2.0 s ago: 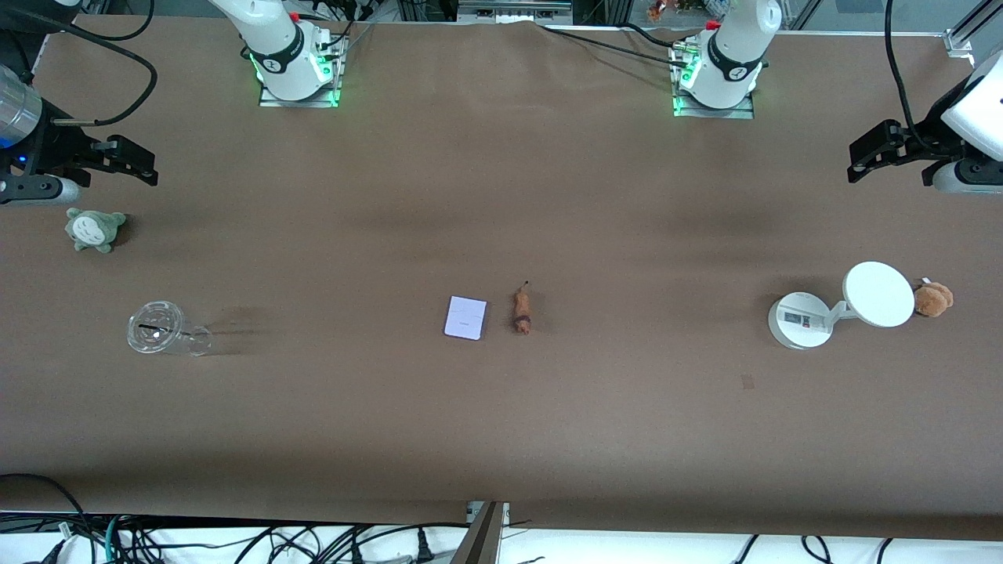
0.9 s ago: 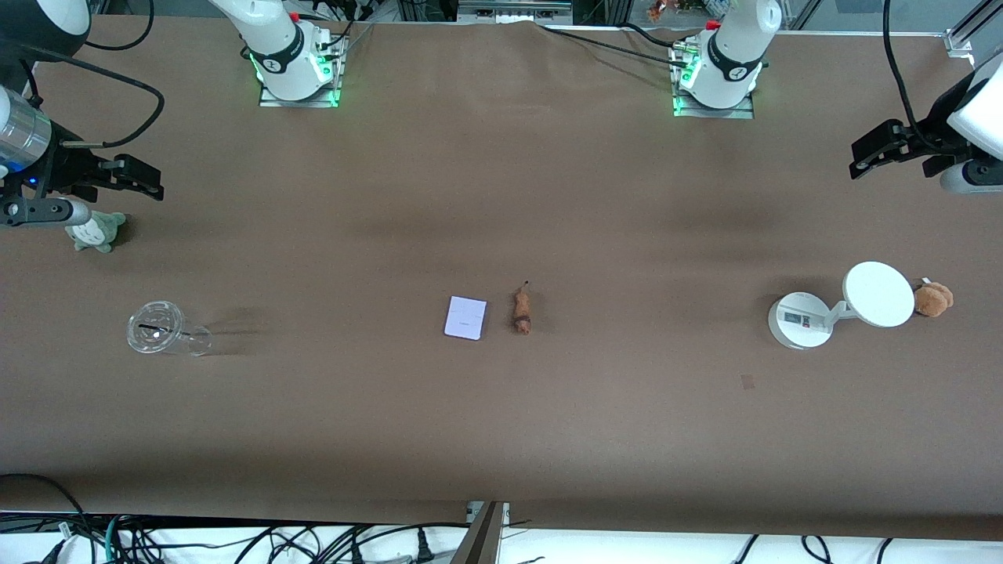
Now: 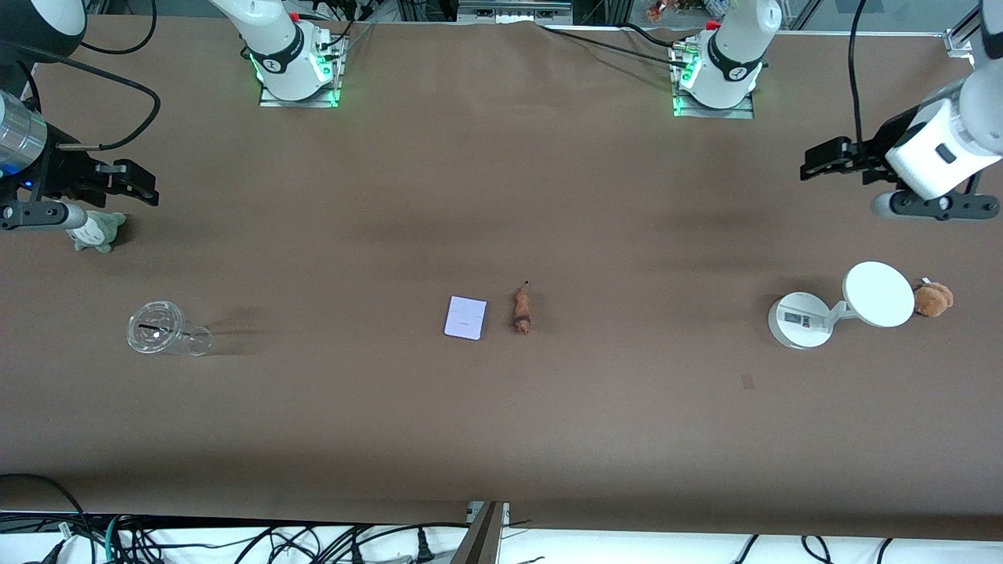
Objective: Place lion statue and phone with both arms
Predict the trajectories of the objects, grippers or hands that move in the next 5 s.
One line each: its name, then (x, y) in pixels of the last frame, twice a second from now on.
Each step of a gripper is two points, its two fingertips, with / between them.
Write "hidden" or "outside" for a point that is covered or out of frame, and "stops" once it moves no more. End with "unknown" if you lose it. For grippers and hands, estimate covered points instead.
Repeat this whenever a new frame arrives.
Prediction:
robot's left gripper: (804, 173)/(862, 177) (733, 214)/(786, 214) (577, 263)/(623, 258) (508, 291)/(551, 284) (520, 324)/(562, 315) (512, 327)/(553, 318) (508, 323)/(549, 314) (510, 323)/(550, 314) (512, 321)/(543, 315) (518, 320)/(534, 316) (536, 333)/(553, 329)
robot's right gripper: (107, 202)/(154, 200) (107, 202)/(154, 200) (104, 203)/(163, 201) (130, 221)/(184, 217) (138, 234)/(192, 231) (141, 236)/(194, 233) (141, 237)/(194, 234) (147, 238)/(198, 235) (187, 249)/(235, 251) (226, 257)/(274, 260) (258, 260)/(305, 266)

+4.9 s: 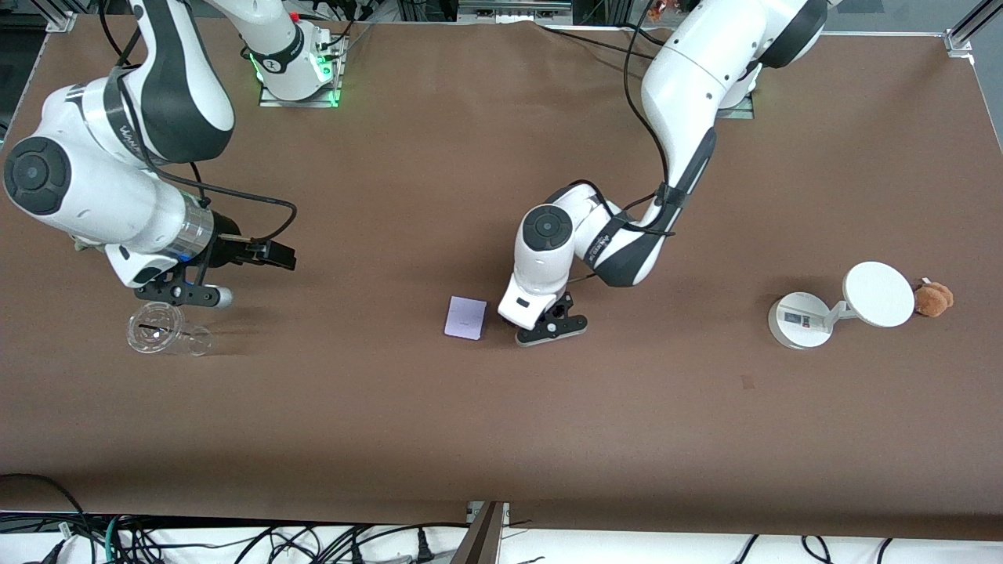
brown lion statue: hidden hidden (692, 305) (718, 301) (719, 307) stops
lavender folded phone: (465, 318) (465, 318) (465, 318) (465, 318) (465, 318) (465, 318) (465, 318) (466, 318) (466, 317) (467, 317) (389, 324)
robot's left gripper: (526, 327)/(542, 324) (601, 334)/(619, 333) (686, 314)/(703, 316) (709, 306)/(725, 309) (713, 317)/(729, 320) (708, 320)/(723, 322) (706, 319)/(721, 322) (704, 319)/(735, 324) (713, 308)/(758, 314) (756, 263)/(811, 269) (785, 228)/(847, 233)
robot's right gripper: (245, 259)/(292, 264) (302, 266)/(348, 273) (367, 287)/(411, 295) (399, 310)/(441, 319) (424, 324)/(463, 332) (432, 329)/(473, 335) (444, 327)/(484, 331) (443, 327)/(483, 330) (445, 325)/(485, 329) (448, 322)/(483, 325) (373, 333)/(411, 330)

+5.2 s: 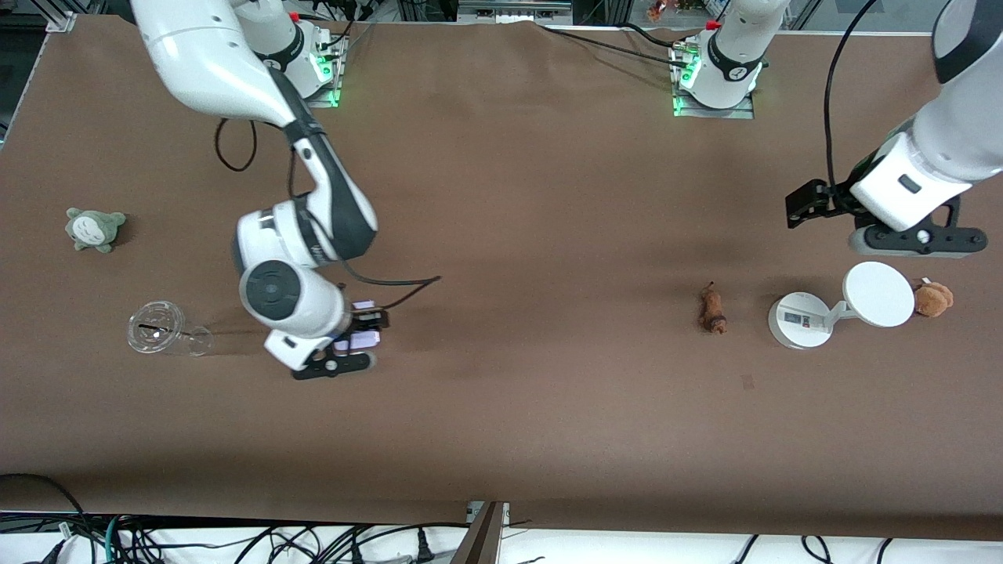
lavender folded phone: (359, 327) (280, 329) (257, 334) stops
robot's left gripper: (791, 221)/(853, 224) (840, 202)/(905, 196) (875, 201)/(937, 194) (862, 195)/(924, 190) (859, 198)/(922, 194) (865, 206)/(930, 201) (851, 205)/(916, 202) stops
robot's right gripper: (336, 333)/(375, 327) (259, 338)/(298, 328) (236, 344)/(273, 335) (241, 349)/(278, 340) (241, 349)/(277, 341) (231, 345)/(274, 336) (167, 282)/(219, 275) (106, 184)/(165, 180) (97, 147)/(157, 146) stops

